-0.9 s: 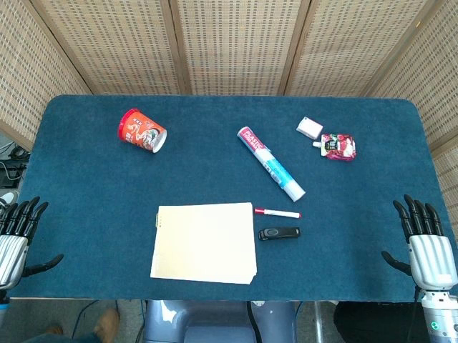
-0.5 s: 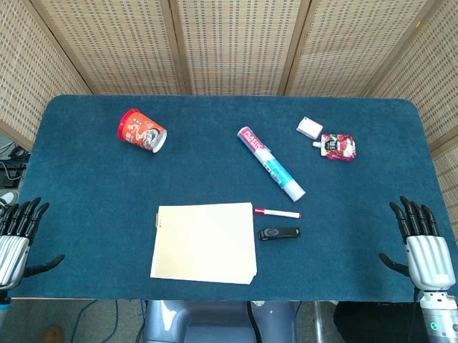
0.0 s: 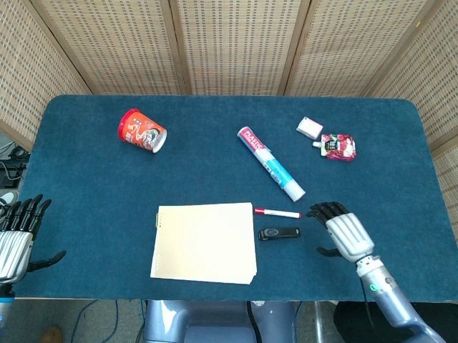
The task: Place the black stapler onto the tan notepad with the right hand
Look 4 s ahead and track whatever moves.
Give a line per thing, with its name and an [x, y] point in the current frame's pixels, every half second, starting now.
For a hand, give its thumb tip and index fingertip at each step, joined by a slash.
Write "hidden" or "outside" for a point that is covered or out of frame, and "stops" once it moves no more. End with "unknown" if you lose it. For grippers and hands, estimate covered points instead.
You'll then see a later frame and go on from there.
black stapler: [279, 233] [279, 233] [279, 233] [280, 233] [275, 231] [248, 222] [206, 239] [204, 249] [204, 249]
left robot hand: [66, 252]/[51, 200] [65, 249]/[50, 198] [65, 249]/[50, 197] [65, 248]/[50, 197] [65, 248]/[50, 196] [64, 246]/[49, 194] [63, 243]/[47, 191] [60, 242]/[42, 191] [59, 243]/[40, 191]
right robot hand: [318, 249]/[306, 214] [292, 242]/[284, 216] [281, 239]/[275, 221] [279, 240]/[274, 225] [275, 237]/[270, 224] [249, 230]/[242, 215] [208, 247]/[195, 232] [216, 260]/[179, 230] [250, 220]/[224, 193]

